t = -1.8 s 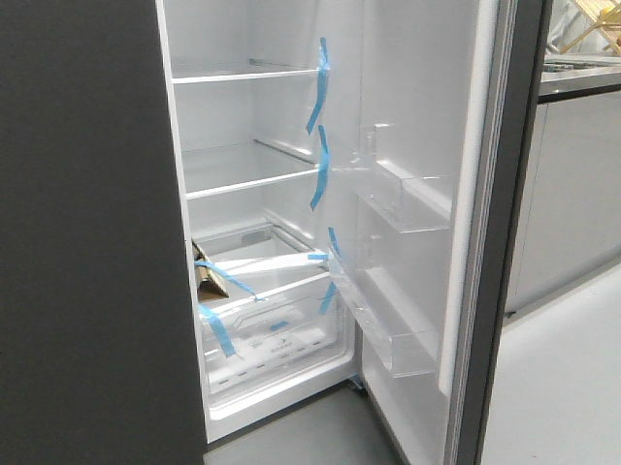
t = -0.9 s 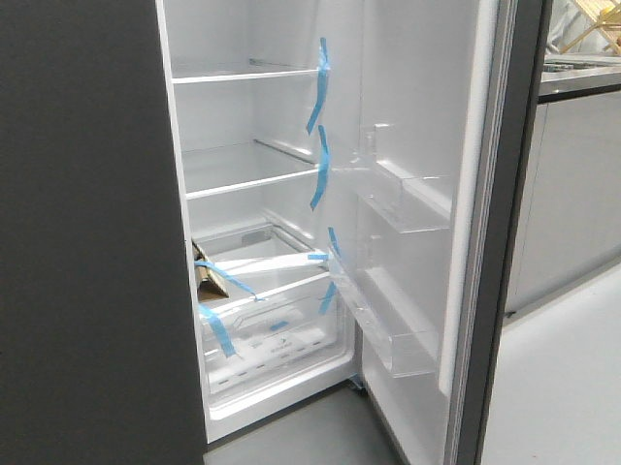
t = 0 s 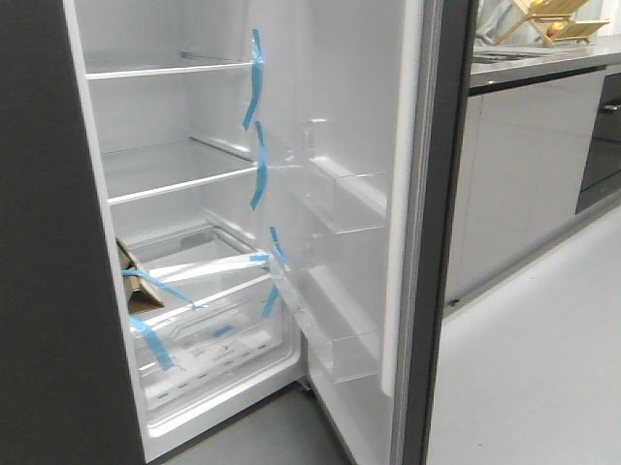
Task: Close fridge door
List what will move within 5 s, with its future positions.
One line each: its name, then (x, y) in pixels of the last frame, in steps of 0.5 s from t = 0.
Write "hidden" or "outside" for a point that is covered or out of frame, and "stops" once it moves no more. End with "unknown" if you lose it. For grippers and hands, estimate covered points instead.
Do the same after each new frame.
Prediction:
dark gray fridge door: (376, 223) (318, 225) (270, 225) (299, 228) (348, 230) (409, 232) (448, 235) (464, 237) stops

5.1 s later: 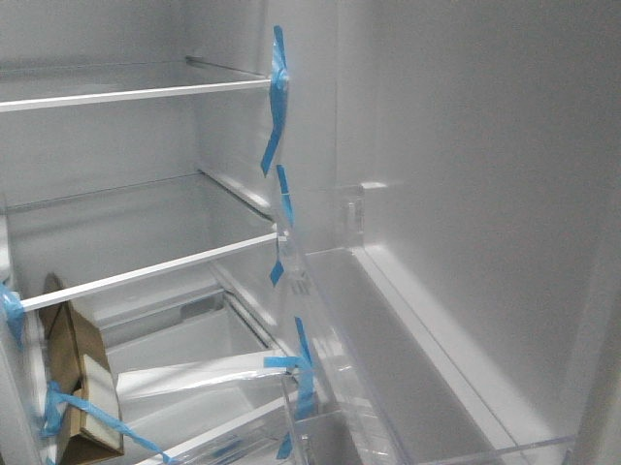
dark gray fridge door: (469, 237) (468, 237) (460, 237) (441, 240) (291, 234) (203, 231) (199, 231) stops

